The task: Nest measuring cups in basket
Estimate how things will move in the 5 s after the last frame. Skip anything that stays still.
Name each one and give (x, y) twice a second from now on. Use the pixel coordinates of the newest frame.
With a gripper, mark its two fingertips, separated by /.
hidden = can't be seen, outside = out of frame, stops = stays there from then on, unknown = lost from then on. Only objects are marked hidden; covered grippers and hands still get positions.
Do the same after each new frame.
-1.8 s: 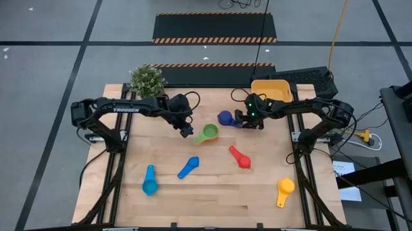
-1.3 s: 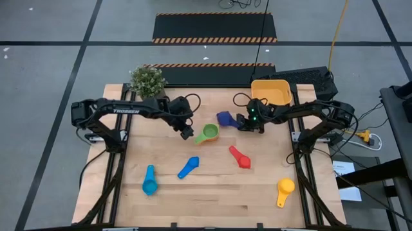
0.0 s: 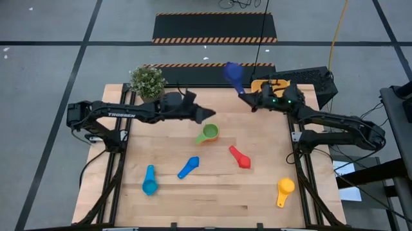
dark blue measuring cup: (235, 77) (245, 71) (246, 74) (244, 76) (242, 74) (234, 78) (215, 91) (204, 101) (205, 104) (206, 107) (205, 104)
robot's left gripper: (213, 111)/(216, 112) (219, 93)/(222, 98) (238, 87)/(246, 94) (244, 83)/(249, 88) (246, 79)/(247, 79) (225, 76)/(225, 76) (197, 91)/(197, 91) (194, 91)/(194, 91) (199, 96)/(199, 96) stops
robot's right gripper: (239, 94)/(239, 94) (245, 90)/(245, 90) (246, 93)/(246, 93) (244, 93)/(244, 93) (242, 89)/(242, 89) (235, 98)/(235, 100) (235, 94)/(234, 100) (230, 93)/(228, 99) (223, 98)/(221, 104) (221, 101)/(219, 108) (221, 101)/(220, 108)

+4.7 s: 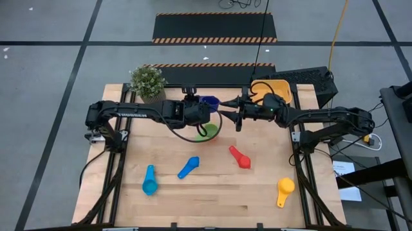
dark blue measuring cup: (205, 104) (205, 104) (205, 104) (204, 103) (205, 101) (209, 96) (213, 96) (215, 98) (216, 95) (218, 92) (219, 89)
robot's left gripper: (198, 95)/(198, 95) (198, 95)/(198, 95) (198, 95)/(198, 96) (198, 95)/(198, 95) (199, 94)/(199, 97) (192, 98)/(198, 105) (182, 96)/(187, 100) (178, 99)/(180, 99) (188, 85)/(191, 83) (197, 88)/(202, 84) (205, 91)/(207, 89)
robot's right gripper: (220, 103)/(219, 110) (221, 99)/(221, 106) (220, 99)/(219, 105) (218, 100)/(218, 102) (219, 98)/(219, 98) (223, 91)/(223, 91) (229, 93)/(229, 93) (230, 92)/(230, 92) (235, 88)/(235, 88) stops

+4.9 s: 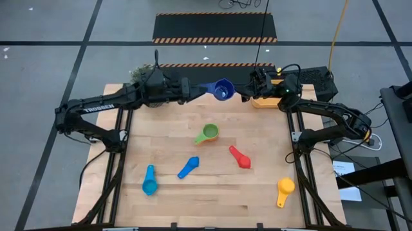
dark blue measuring cup: (219, 89) (220, 89) (220, 89) (215, 98) (210, 108) (208, 120) (208, 130) (208, 132) stops
robot's left gripper: (205, 91)/(207, 88) (205, 87)/(206, 85) (206, 86)/(206, 85) (207, 91)/(207, 91) (203, 105)/(203, 105) (197, 122)/(197, 122) (206, 134)/(206, 134) (202, 134)/(202, 134) (204, 135)/(205, 134) (203, 138)/(207, 136) (190, 130)/(199, 131)
robot's right gripper: (235, 87)/(235, 87) (237, 86)/(237, 86) (237, 87)/(237, 87) (238, 87)/(236, 88) (243, 84)/(239, 88) (242, 82)/(238, 87) (247, 91)/(241, 95) (247, 94)/(242, 98) stops

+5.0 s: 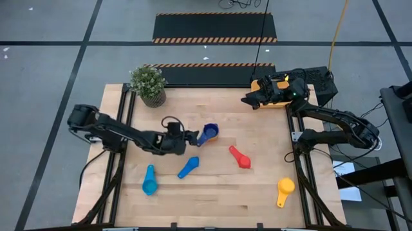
robot's left gripper: (190, 130)/(199, 131) (191, 128)/(203, 135) (191, 134)/(201, 144) (196, 138)/(206, 149) (195, 138)/(203, 146) (198, 141)/(202, 145) (194, 144)/(201, 151) (175, 158)/(184, 168) (162, 160)/(171, 169) stops
robot's right gripper: (246, 94)/(242, 98) (244, 88)/(240, 92) (244, 85)/(240, 90) (243, 86)/(239, 90) (243, 86)/(239, 91) (243, 86)/(239, 91) (243, 84)/(239, 89) (243, 81)/(240, 85) (241, 87)/(237, 91) (238, 109)/(234, 112) (237, 125)/(236, 127)

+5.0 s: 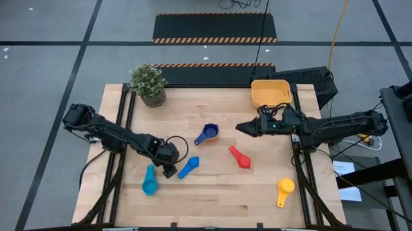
yellow measuring cup: (285, 191) (285, 191) (285, 191) (285, 191) (285, 191) (285, 191) (285, 191) (285, 191) (285, 191) (285, 188) (281, 181)
robot's left gripper: (164, 162)/(172, 172) (163, 159)/(172, 168) (168, 158)/(177, 166) (173, 154)/(183, 162) (176, 154)/(186, 161) (177, 151)/(185, 161) (177, 153)/(185, 164) (175, 158)/(183, 168) (174, 160)/(183, 169) (169, 160)/(178, 169) (169, 157)/(178, 166)
robot's right gripper: (237, 125)/(236, 127) (242, 130)/(241, 132) (248, 146)/(248, 146) (254, 154)/(253, 154) (261, 164)/(262, 164) (256, 165)/(260, 168) (267, 198)/(275, 197) (279, 213)/(283, 206) (278, 205)/(283, 198) (280, 204)/(285, 196) (273, 193)/(279, 186)

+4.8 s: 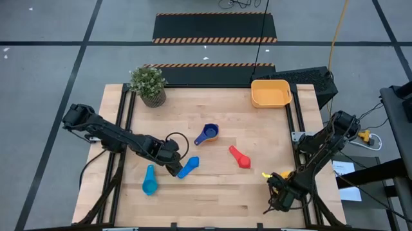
yellow measuring cup: (284, 185) (276, 174) (268, 164) (267, 158) (267, 153) (268, 151) (268, 151) (268, 151) (267, 149) (269, 148) (272, 147)
robot's left gripper: (168, 158)/(178, 167) (169, 157)/(178, 166) (168, 158)/(177, 167) (160, 159)/(168, 170) (157, 158)/(165, 169) (157, 158)/(167, 168) (159, 159)/(169, 168) (160, 157)/(171, 165) (160, 156)/(172, 162) (159, 160)/(171, 166) (163, 163)/(175, 169)
robot's right gripper: (277, 198)/(282, 191) (264, 182)/(271, 177) (256, 174)/(262, 168) (256, 173)/(259, 165) (262, 169)/(265, 161) (274, 172)/(276, 163) (274, 172)/(276, 163) (273, 166)/(275, 157) (272, 161)/(272, 153) (271, 158)/(271, 157) (273, 155)/(273, 154)

